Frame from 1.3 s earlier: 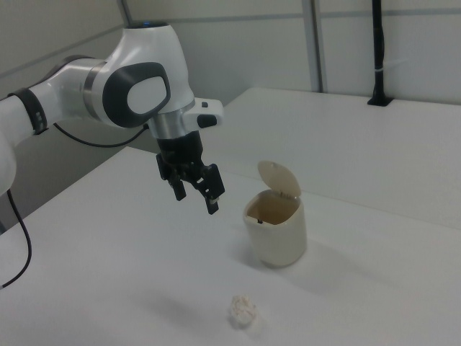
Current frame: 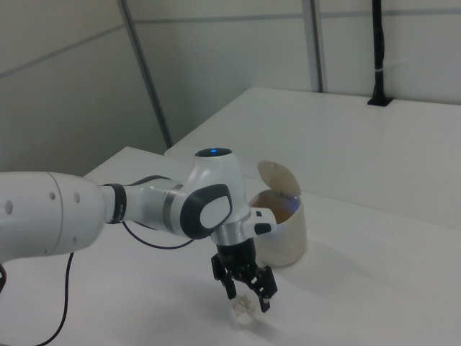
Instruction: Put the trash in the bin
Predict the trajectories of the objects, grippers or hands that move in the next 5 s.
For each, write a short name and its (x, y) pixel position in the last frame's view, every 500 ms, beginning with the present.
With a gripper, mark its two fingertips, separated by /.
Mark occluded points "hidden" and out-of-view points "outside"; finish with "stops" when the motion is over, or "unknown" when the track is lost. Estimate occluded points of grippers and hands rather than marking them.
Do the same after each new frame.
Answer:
crumpled white paper ball: (243, 309) (245, 314) (252, 285) (262, 231) (269, 197) hidden hidden hidden hidden hidden hidden
gripper: (266, 309)/(235, 298) (265, 319)/(237, 309) (262, 317)/(246, 312) (277, 244)/(262, 238) (284, 191)/(267, 186) (289, 199)/(261, 189) (263, 222)/(235, 211) (234, 204)/(206, 192) (207, 193)/(179, 181) stops

